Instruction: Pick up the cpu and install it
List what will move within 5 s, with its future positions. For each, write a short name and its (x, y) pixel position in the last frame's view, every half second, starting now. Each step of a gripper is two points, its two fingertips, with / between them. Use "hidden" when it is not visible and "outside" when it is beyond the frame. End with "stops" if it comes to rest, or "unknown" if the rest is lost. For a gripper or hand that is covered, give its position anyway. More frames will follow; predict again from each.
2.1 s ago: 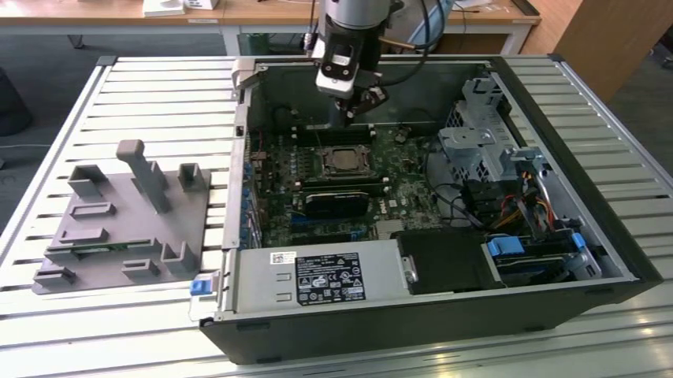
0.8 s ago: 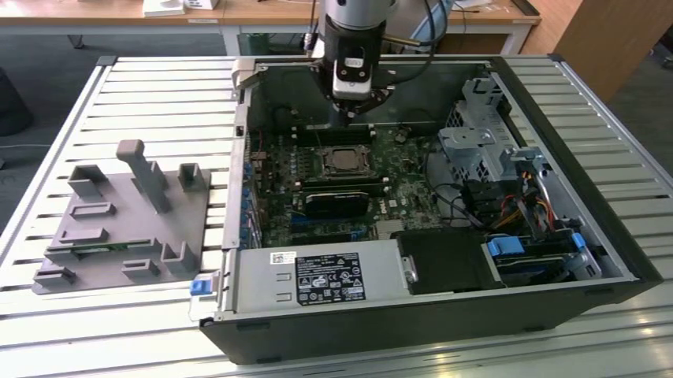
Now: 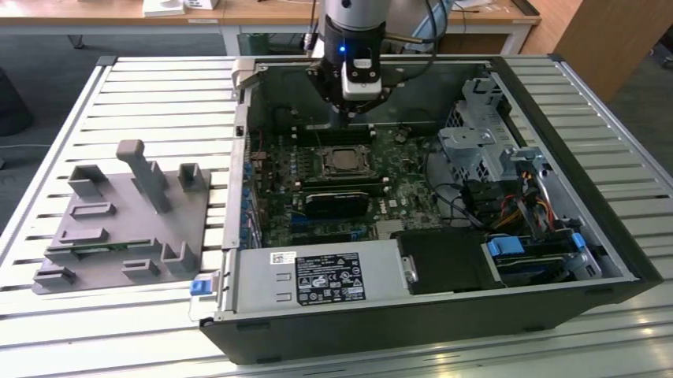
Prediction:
gripper: (344, 139)/(343, 139) (343, 139)/(343, 139) (343, 140)/(342, 140) (342, 140)/(342, 140) (342, 141)/(341, 141) (341, 142)/(341, 142) (343, 142)/(342, 142) (342, 143)/(341, 143) (336, 143)/(336, 143) (329, 144)/(328, 144) (320, 146)/(320, 146)

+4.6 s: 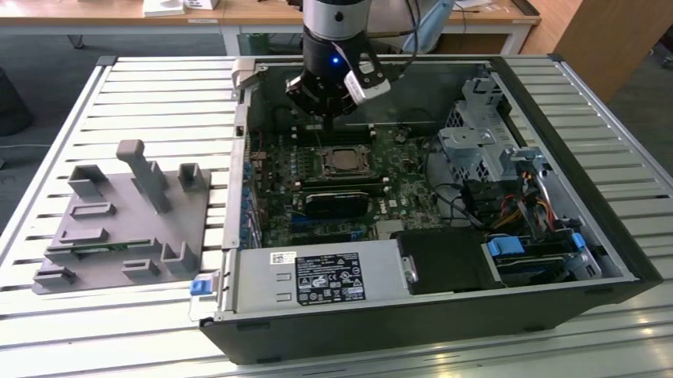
thin metal CPU socket lever: (319, 139) (319, 139) (319, 139) (319, 139) (319, 139) (319, 139) (319, 139) (319, 138) (321, 136) (334, 139) (340, 140)
gripper: (327, 145)/(326, 145) (319, 146)/(319, 146) (316, 147)/(315, 147) (311, 148)/(311, 148) (307, 147)/(307, 148) (306, 145)/(306, 145) (306, 142)/(305, 142) (308, 141)/(308, 141) (314, 141)/(314, 141) (323, 140)/(322, 140) (328, 140)/(327, 140)

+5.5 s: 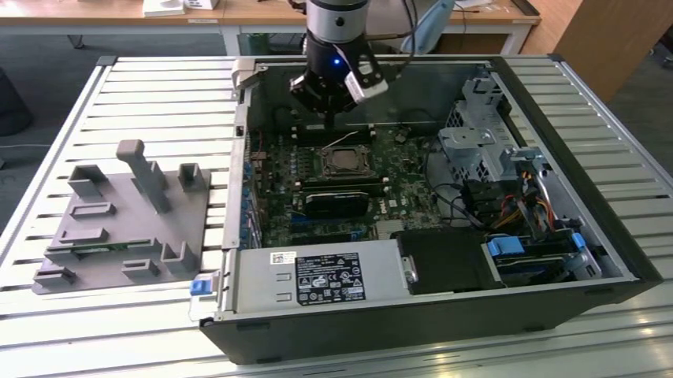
gripper: (328, 139)/(328, 139) (329, 141)/(329, 141) (332, 142)/(332, 142) (333, 144)/(333, 144) (335, 146)/(334, 146) (338, 146)/(338, 146) (340, 147)/(339, 147) (341, 147)/(341, 147) (343, 147)/(343, 147) stops

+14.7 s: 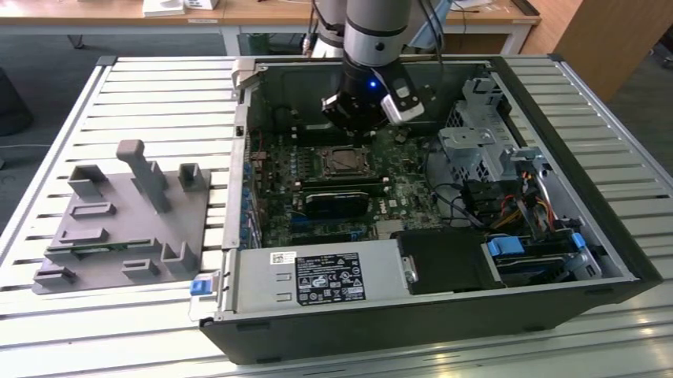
thin metal CPU socket lever: (365, 162) (354, 164) (347, 166) (347, 166) (347, 166) (347, 166) (347, 166) (346, 167) stops
gripper: (356, 157)/(356, 157) (358, 164)/(358, 164) (359, 162)/(358, 162) (360, 157)/(359, 157) (361, 163)/(361, 163) (360, 168)/(360, 168) (356, 171)/(356, 171) (350, 175)/(350, 175) (344, 176)/(344, 176) (340, 179)/(340, 179) (339, 182)/(339, 182)

